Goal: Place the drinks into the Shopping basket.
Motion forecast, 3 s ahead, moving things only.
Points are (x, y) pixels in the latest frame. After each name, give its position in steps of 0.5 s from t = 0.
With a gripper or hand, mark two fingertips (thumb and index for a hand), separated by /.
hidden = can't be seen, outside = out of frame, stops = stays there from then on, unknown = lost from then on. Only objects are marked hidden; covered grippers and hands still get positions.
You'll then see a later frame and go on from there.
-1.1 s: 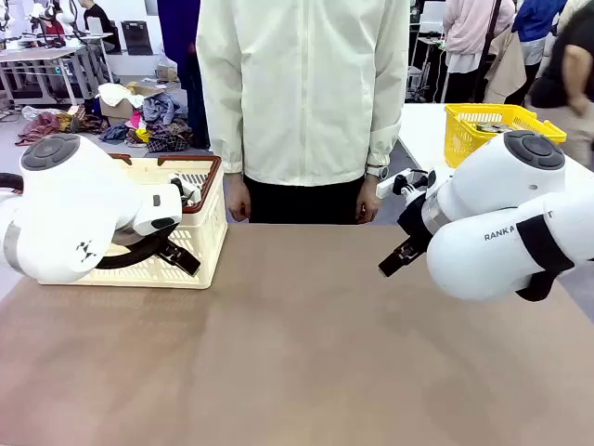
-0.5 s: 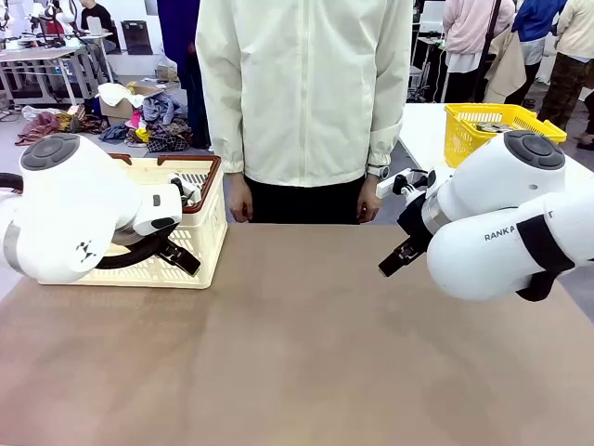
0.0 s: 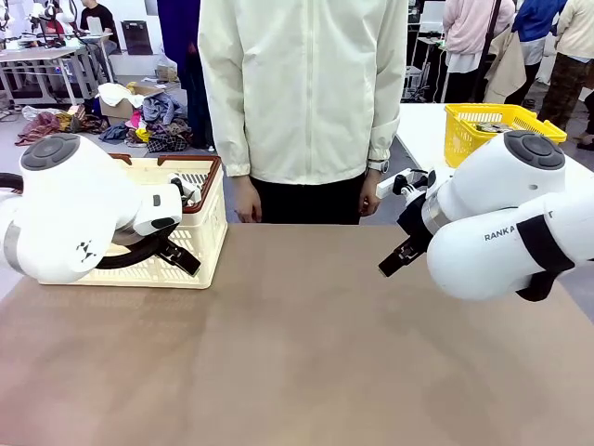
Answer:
hand on the left: (259, 220)/(251, 223) (251, 215)/(244, 218) (249, 215)/(241, 219) (258, 217)/(251, 220) (276, 219)/(268, 222) (296, 220)/(288, 224) (319, 221)/(311, 224)
hand on the right: (360, 212)/(364, 216) (355, 216)/(360, 221) (355, 218)/(361, 222) (377, 192)/(385, 195) (415, 146)/(425, 147) (452, 112)/(464, 113) (479, 126)/(495, 125)
robot's left gripper: (195, 274)/(165, 255) (195, 274)/(165, 255) (208, 300)/(178, 286) (128, 215)/(113, 240) outside outside outside
robot's right gripper: (413, 252)/(383, 272) (413, 252)/(383, 272) (403, 279)/(373, 293) (465, 238)/(457, 211) outside outside outside

